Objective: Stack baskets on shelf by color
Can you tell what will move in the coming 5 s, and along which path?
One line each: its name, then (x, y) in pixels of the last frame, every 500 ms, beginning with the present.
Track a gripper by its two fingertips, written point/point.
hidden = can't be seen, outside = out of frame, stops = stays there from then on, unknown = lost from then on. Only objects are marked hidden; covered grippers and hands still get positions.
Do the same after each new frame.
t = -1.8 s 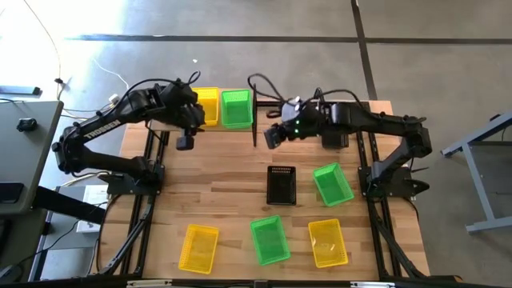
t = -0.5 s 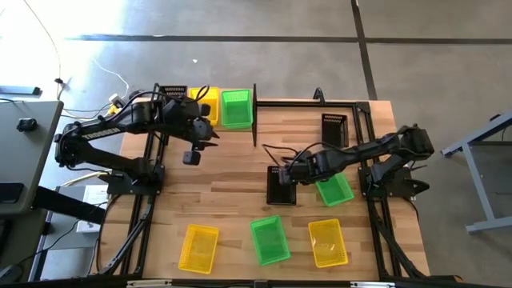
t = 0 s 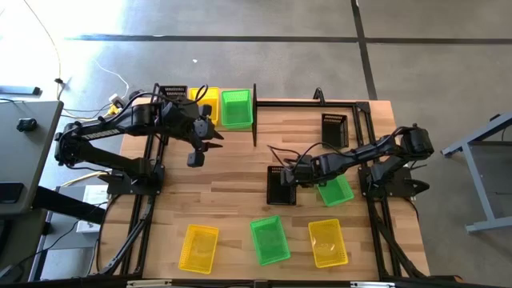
black plastic basket: (282, 186) (282, 183) (269, 174) (265, 174) (260, 175) (256, 175) (251, 173) (245, 171) (239, 170) (232, 171) (211, 148)
robot's left gripper: (223, 140)/(222, 146) (224, 142)/(223, 148) (225, 147)/(224, 153) (231, 165)/(229, 171) (238, 185)/(236, 191) (244, 190)/(242, 196) (243, 186)/(241, 191) (234, 184)/(233, 186) (232, 191)/(232, 191) (230, 194)/(230, 194) (217, 173)/(217, 173)
robot's right gripper: (291, 182)/(297, 183) (292, 179)/(292, 179) (280, 169)/(280, 169) (276, 168)/(276, 168) (272, 171)/(272, 171) (266, 171)/(266, 171) (258, 171)/(258, 171) (253, 174)/(253, 174) (252, 176)/(252, 176) (249, 170)/(253, 171) (240, 168)/(245, 167)

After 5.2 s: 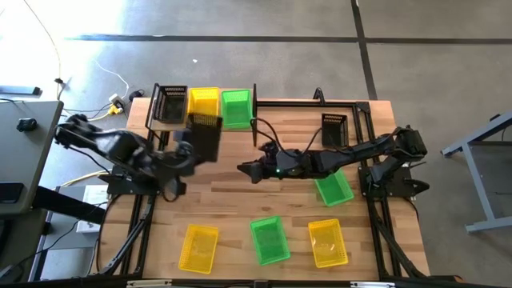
black plastic basket: (203, 138) (188, 124) (173, 110) (176, 101) (187, 95) (180, 95) (172, 95) (167, 95) (170, 97) stops
robot's left gripper: (205, 160)/(205, 161) (182, 138)/(182, 138) (174, 128)/(174, 128) (176, 124)/(176, 125) (200, 112)/(200, 112) (190, 106)/(190, 107) (176, 111)/(176, 112) (175, 111)/(175, 111) (177, 115)/(177, 115) (175, 112)/(175, 114) (170, 107)/(171, 112)
robot's right gripper: (238, 166)/(242, 164) (235, 155)/(238, 153) (234, 135)/(235, 132) (238, 116)/(239, 114) (248, 98)/(246, 95) (254, 91)/(253, 88) (255, 92)/(253, 89) (254, 95)/(252, 92) stops

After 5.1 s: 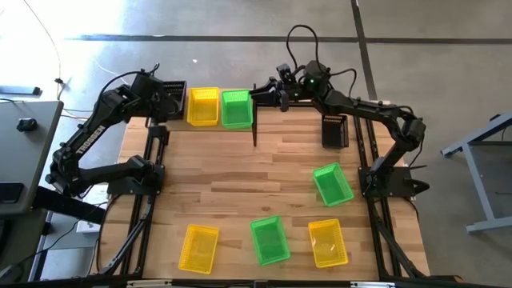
robot's left gripper: (170, 109)/(170, 114) (169, 106)/(169, 110) (170, 105)/(171, 109) (170, 108)/(171, 112) (177, 114)/(178, 118) (187, 128)/(188, 132) (193, 139)/(193, 143) (196, 142)/(196, 147) (197, 142)/(196, 147) (199, 142)/(199, 147) (200, 143)/(201, 147)
robot's right gripper: (252, 98)/(250, 95) (251, 99)/(249, 96) (250, 100)/(249, 97) (250, 100)/(249, 97) (245, 116)/(245, 114) (245, 161)/(247, 157) (273, 178)/(279, 173) (294, 179)/(301, 174) (323, 175)/(328, 169) (340, 174)/(347, 169) (342, 181)/(349, 177)

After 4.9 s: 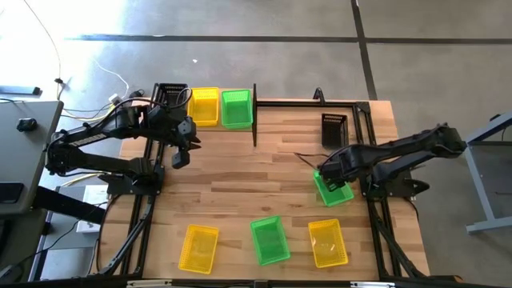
green plastic basket: (333, 184) (332, 185) (321, 178) (309, 171) (298, 164) (274, 163) (250, 162) (241, 156) (236, 155) (230, 158) (227, 156)
robot's left gripper: (200, 143)/(201, 147) (200, 143)/(201, 147) (200, 145)/(201, 149) (200, 144)/(201, 149) (204, 141)/(205, 150) (215, 155)/(213, 166) (221, 174)/(218, 185) (225, 176)/(222, 187) (226, 171)/(224, 182) (222, 171)/(218, 180) (219, 174)/(219, 175)
robot's right gripper: (340, 181)/(347, 177) (342, 182)/(349, 179) (342, 186)/(345, 185) (327, 179)/(327, 179) (308, 169)/(308, 169) (286, 170)/(286, 170) (265, 165)/(265, 165) (253, 160)/(253, 160) (249, 159)/(249, 159) (242, 163)/(242, 163) (240, 162)/(240, 162)

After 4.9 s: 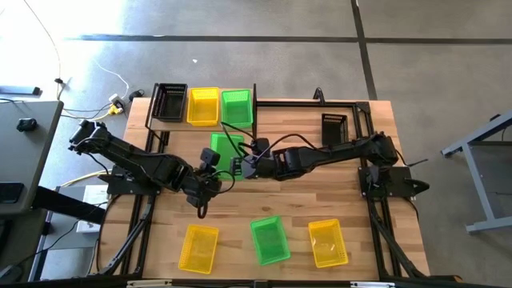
green plastic basket: (226, 156) (228, 156) (229, 154) (231, 140) (233, 119) (233, 103) (235, 102) (235, 104) stops
robot's left gripper: (220, 174)/(219, 176) (219, 175)/(219, 175) (219, 172)/(219, 172) (221, 162)/(221, 162) (226, 135)/(226, 135) (228, 122)/(228, 122) (229, 122)/(229, 122) (229, 122)/(229, 122) (228, 117)/(227, 123) (224, 111)/(225, 120) (221, 129)/(221, 137)
robot's right gripper: (240, 161)/(240, 161) (237, 158)/(242, 157) (237, 154)/(244, 152) (245, 140)/(252, 137) (248, 132)/(255, 128) (250, 124)/(257, 121) (251, 119)/(259, 116) (251, 121)/(258, 118) (250, 122)/(258, 118) (246, 144)/(252, 139) (265, 177)/(272, 173)

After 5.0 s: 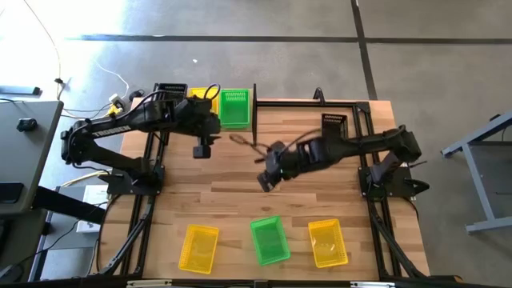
yellow plastic basket: (328, 242) (328, 242) (328, 242) (328, 242) (327, 243) (323, 240) (308, 216) (285, 180) (264, 174) (258, 170) (254, 169)
robot's left gripper: (221, 129)/(221, 137) (223, 147)/(222, 156) (223, 165)/(222, 175) (220, 175)/(220, 184) (220, 177)/(219, 186) (220, 175)/(219, 185) (221, 175)/(220, 185) (229, 176)/(227, 186) (239, 184)/(235, 193) (243, 187)/(239, 194) (243, 183)/(241, 187)
robot's right gripper: (265, 177)/(272, 173) (296, 211)/(303, 207) (328, 225)/(336, 221) (340, 235)/(349, 231) (337, 239)/(344, 236) (336, 237)/(336, 236) (325, 211)/(325, 211) (299, 177)/(299, 177) (277, 173)/(277, 173) (270, 170)/(270, 170) (266, 168)/(266, 168)

